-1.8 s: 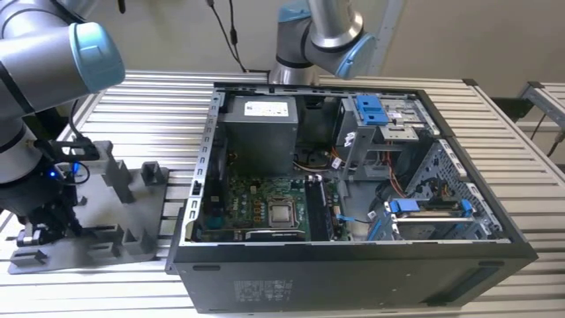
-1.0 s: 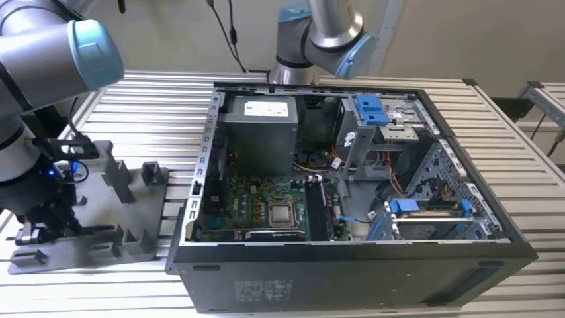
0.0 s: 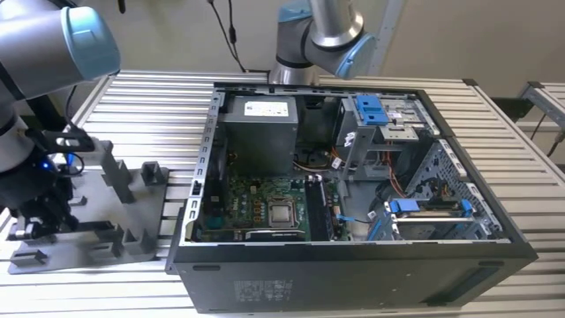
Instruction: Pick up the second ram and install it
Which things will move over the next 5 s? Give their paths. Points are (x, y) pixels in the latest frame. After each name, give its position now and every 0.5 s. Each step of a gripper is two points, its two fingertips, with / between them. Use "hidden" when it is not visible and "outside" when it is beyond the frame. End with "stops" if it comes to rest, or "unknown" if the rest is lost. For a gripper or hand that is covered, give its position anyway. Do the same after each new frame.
RAM stick: (65, 229) (64, 228) (63, 226) (62, 225) (60, 224) (59, 223) (58, 222) (57, 220) (56, 219) stops
gripper: (70, 228)/(69, 230) (69, 227)/(68, 229) (67, 225)/(66, 228) (66, 224)/(66, 227) (65, 223)/(64, 225) (64, 221)/(63, 223) (62, 220)/(61, 222) (62, 219)/(61, 221) (61, 218)/(60, 220) stops

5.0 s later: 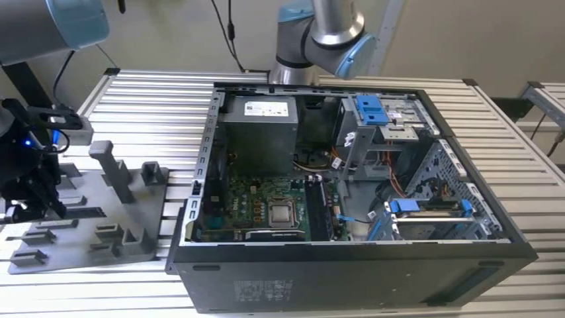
RAM stick: (53, 216) (51, 214) (49, 213) (48, 211) (46, 209) (44, 207) (42, 205) (40, 203) (38, 201) (36, 199) (35, 197)
gripper: (58, 215)/(57, 217) (56, 213)/(55, 215) (55, 212)/(54, 214) (53, 210)/(52, 212) (52, 208)/(51, 211) (50, 206)/(49, 209) (48, 205)/(47, 207) (47, 203)/(46, 205) (45, 200)/(43, 203) (43, 198)/(42, 201) (41, 197)/(40, 199)

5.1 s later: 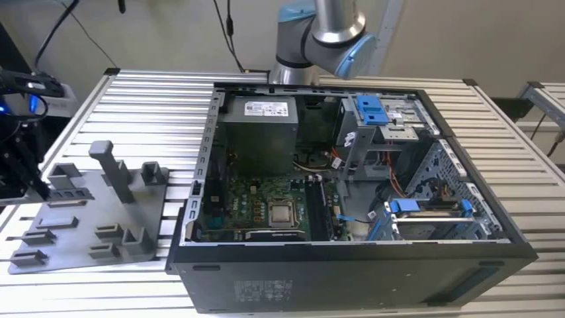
RAM stick: (34, 196) (33, 194) (31, 192) (29, 190) (26, 187) (23, 184) (20, 180) (17, 176) (14, 172) (10, 168) (7, 164)
gripper: (41, 196)/(40, 199) (39, 195)/(38, 197) (38, 193)/(37, 195) (35, 190)/(34, 193) (32, 187)/(31, 189) (29, 184)/(28, 186) (26, 180)/(24, 182) (22, 175)/(20, 178) (18, 171)/(16, 174) (15, 168)/(13, 170) (11, 164)/(10, 167)

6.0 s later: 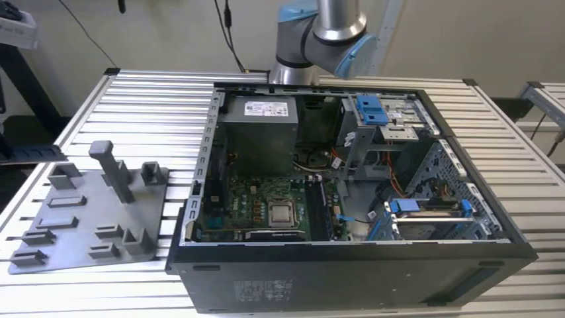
RAM stick: (0, 155) (0, 153) (0, 146) (0, 140) (0, 135) (0, 130) (0, 125) (0, 125) (1, 125) (4, 125) (6, 125)
gripper: (3, 156)/(2, 158) outside outside outside outside outside outside outside outside outside outside

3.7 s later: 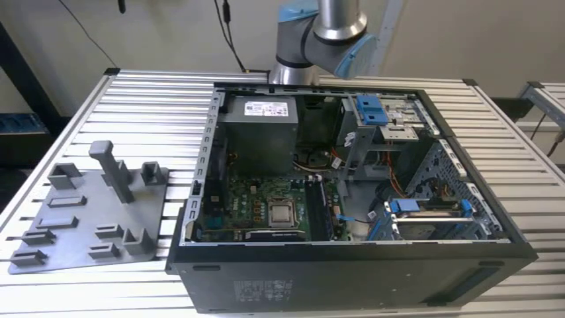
RAM stick: (0, 125) (2, 125) (5, 125) (7, 125) (10, 125) (20, 125) (36, 125) (51, 125) (65, 125) (80, 125) (90, 125)
gripper: outside outside outside (2, 126)/(0, 128) (13, 126)/(12, 128) (28, 126)/(26, 128) (44, 126)/(43, 128) (59, 126)/(57, 128) (74, 126)/(73, 128) (87, 126)/(86, 128) (98, 126)/(97, 128)

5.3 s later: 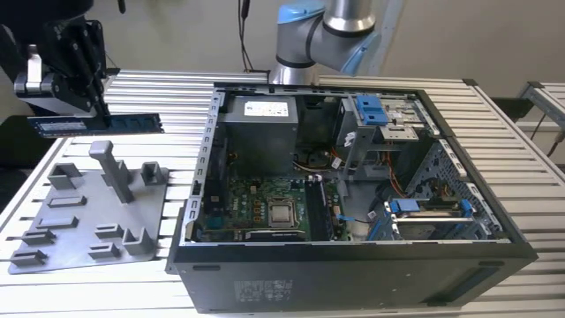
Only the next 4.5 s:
RAM stick: (95, 125) (101, 125) (107, 125) (116, 125) (125, 125) (134, 125) (142, 125) (150, 125) (157, 125) (163, 125)
gripper: (102, 125)/(101, 128) (108, 125)/(107, 128) (113, 125)/(112, 128) (123, 125)/(122, 128) (136, 125)/(135, 128) (141, 125)/(141, 128) (146, 125)/(146, 128) (153, 125)/(153, 128) (163, 125)/(163, 128) (170, 125)/(170, 128)

